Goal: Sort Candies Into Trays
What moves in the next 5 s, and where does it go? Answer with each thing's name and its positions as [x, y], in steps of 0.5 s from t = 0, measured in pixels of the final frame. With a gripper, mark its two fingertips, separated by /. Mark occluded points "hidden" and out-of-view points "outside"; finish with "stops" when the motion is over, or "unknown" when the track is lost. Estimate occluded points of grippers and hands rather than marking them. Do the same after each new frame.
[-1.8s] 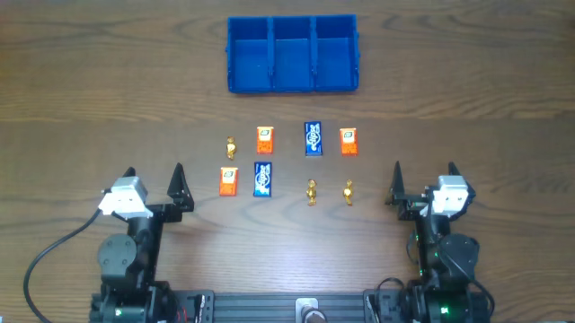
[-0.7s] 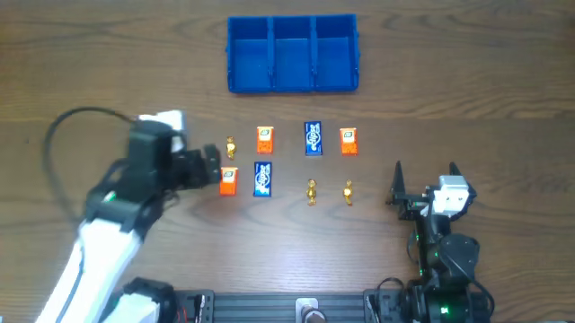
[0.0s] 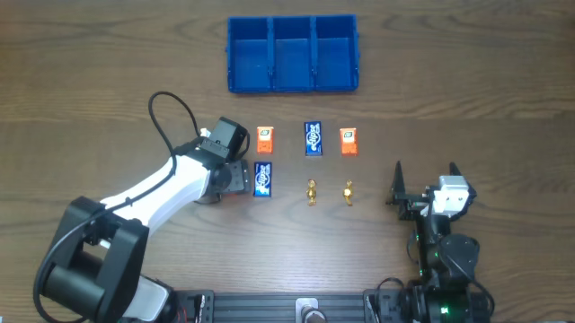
orange Tic Tac packet: [228, 181] hidden hidden [248, 67] stops
orange Tic Tac packet: [265, 140] [265, 140] [265, 140] [265, 140] hidden hidden hidden [251, 73] stops
robot's left gripper: [216, 177]/[248, 175] [228, 171]/[240, 171] [240, 19]/[257, 18] [239, 25]/[263, 24] [261, 115]/[296, 116] [267, 138]/[280, 138] [240, 15]/[255, 14] [242, 44]/[274, 44] [347, 138]/[378, 139] [349, 136]/[365, 136] [350, 138]/[363, 138]

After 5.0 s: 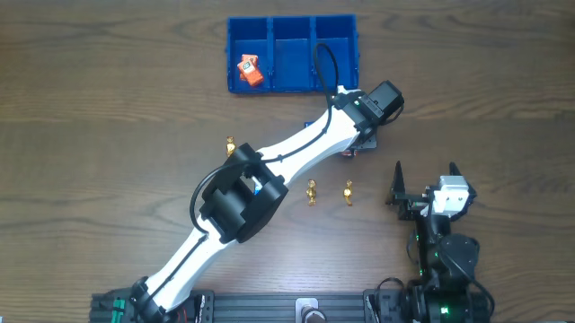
orange Tic Tac packet: [349, 143] hidden hidden hidden [260, 72] stops
robot's left gripper: [350, 138]/[363, 138] [299, 46]/[316, 45] [250, 44]/[265, 44] [191, 16]/[237, 9] [104, 138]/[160, 137] [133, 162]/[181, 162] stops
robot's right gripper: [402, 160]/[451, 162] [402, 160]/[451, 162] [402, 160]/[451, 162] [402, 160]/[452, 162] [402, 160]/[452, 162] [402, 160]/[452, 162] [405, 157]/[456, 159] [329, 105]/[376, 102] [236, 174]/[277, 172] [252, 178]/[275, 179] [268, 107]/[280, 108]

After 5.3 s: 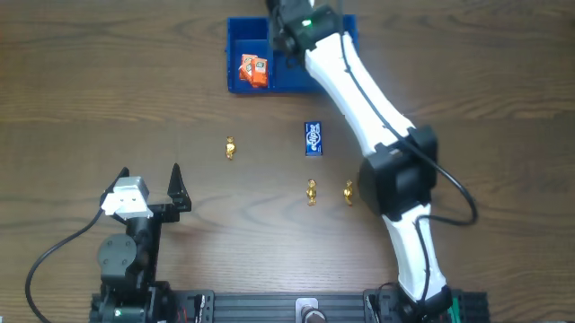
blue Eclipse gum packet: [313, 138] [313, 138] hidden hidden hidden hidden [301, 57] stops
robot's right gripper: [288, 24]/[300, 25] [277, 38]/[307, 38] [299, 139]/[326, 139] [307, 140]/[321, 140] [291, 43]/[308, 43] [287, 39]/[303, 39] [217, 106]/[246, 103] [222, 145]/[242, 144] [227, 145]/[233, 145] [314, 40]/[321, 41] [324, 43]/[346, 45]

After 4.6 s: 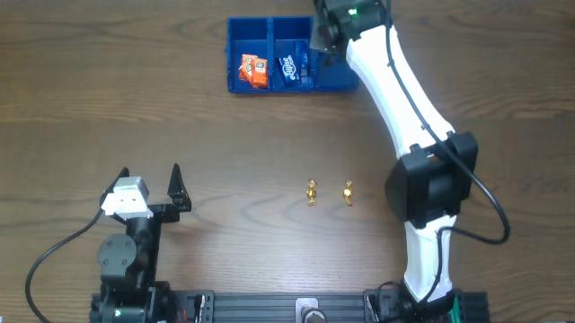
gold-wrapped candy: [311, 192] hidden hidden hidden hidden hidden hidden [334, 53] stops
robot's right gripper: [335, 31]/[341, 32] [323, 43]/[347, 45] [299, 188]/[321, 189] [307, 184]/[317, 185] [311, 185]/[311, 185] [345, 21]/[346, 22] [330, 55]/[355, 55] [336, 191]/[359, 190] [333, 187]/[354, 187] [345, 188]/[350, 188] [339, 21]/[345, 21]

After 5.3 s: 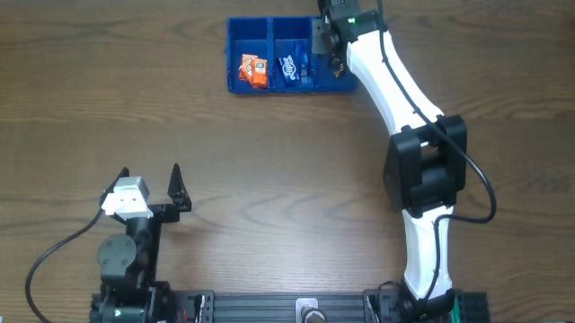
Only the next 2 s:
robot's right gripper: [331, 30]/[338, 31] [347, 24]/[376, 25] [415, 130]/[465, 140] [401, 157]/[449, 161] [390, 163]/[439, 160]

